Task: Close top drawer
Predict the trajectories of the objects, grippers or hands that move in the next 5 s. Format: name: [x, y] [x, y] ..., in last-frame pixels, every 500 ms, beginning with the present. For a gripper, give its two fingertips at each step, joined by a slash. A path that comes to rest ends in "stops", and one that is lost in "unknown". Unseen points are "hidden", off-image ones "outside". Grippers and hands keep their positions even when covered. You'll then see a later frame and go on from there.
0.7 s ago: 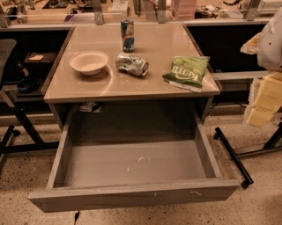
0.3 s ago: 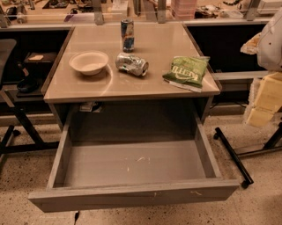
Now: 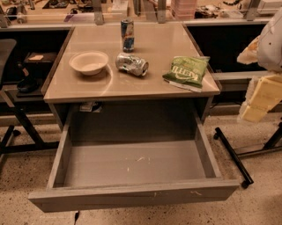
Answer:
gray top drawer: [133, 149] [133, 149] [133, 149] [133, 149] [133, 149] [133, 149] [133, 149] [133, 149] [133, 149] [133, 147] [133, 142]
robot gripper with yellow fingers: [242, 120]/[238, 60] [237, 102]/[235, 79] [236, 93]/[235, 89] [236, 111]/[235, 106] [233, 136]/[231, 132] [228, 166]/[226, 162] [223, 196]/[221, 192] [208, 218]/[205, 215] [197, 221]/[195, 218] [192, 214]/[190, 210] [194, 198]/[192, 195]

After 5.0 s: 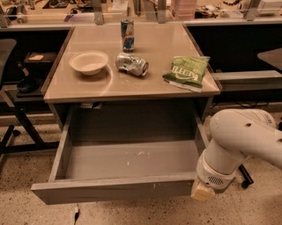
gray top drawer: [133, 142] [133, 142] [133, 141] [133, 136] [132, 127] [132, 122] [132, 119] [132, 114] [131, 107] [131, 102] [131, 99]
robot gripper with yellow fingers: [194, 198]/[192, 195] [194, 200]/[192, 196] [195, 197]/[192, 193] [196, 188]/[194, 185] [199, 176]/[196, 172] [199, 167]/[197, 163] [198, 159]/[195, 155] [197, 151]/[195, 148] [196, 145]/[194, 142] [194, 137]/[191, 134] [194, 133]/[192, 130]

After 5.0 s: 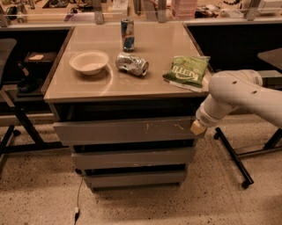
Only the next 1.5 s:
robot gripper with yellow fingers: [194, 133]/[192, 130] [193, 128]/[191, 124] [197, 128]/[194, 125] [200, 130]/[198, 127]

